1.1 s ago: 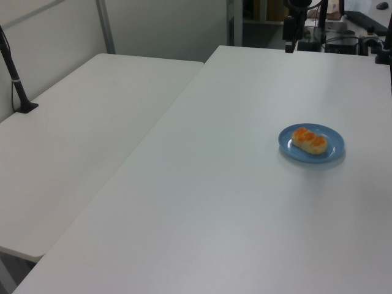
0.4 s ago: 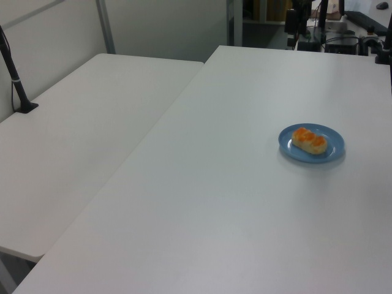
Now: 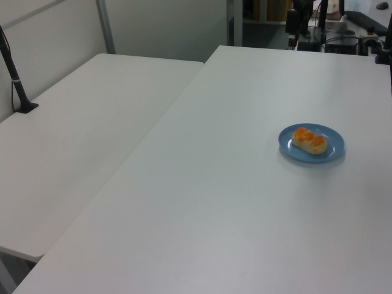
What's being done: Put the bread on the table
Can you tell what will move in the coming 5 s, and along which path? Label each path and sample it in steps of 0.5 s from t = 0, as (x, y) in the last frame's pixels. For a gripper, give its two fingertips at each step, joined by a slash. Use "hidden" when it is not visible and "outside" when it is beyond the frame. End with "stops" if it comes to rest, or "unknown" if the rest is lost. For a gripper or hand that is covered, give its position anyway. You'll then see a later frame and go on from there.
orange-topped bread: (309, 141) (309, 141) (309, 141) (309, 141) (309, 141) (309, 141) (308, 136) (305, 150) (303, 175) (296, 187) (296, 187)
gripper: (303, 36)/(293, 47) (310, 66)/(301, 79) (309, 120)/(297, 135) (311, 126)/(300, 141) (313, 131)/(303, 145) (312, 139)/(304, 150) (311, 136)/(304, 145) (304, 146)/(300, 157) (302, 174)/(299, 188) (291, 169)/(283, 190) (275, 111)/(267, 129)

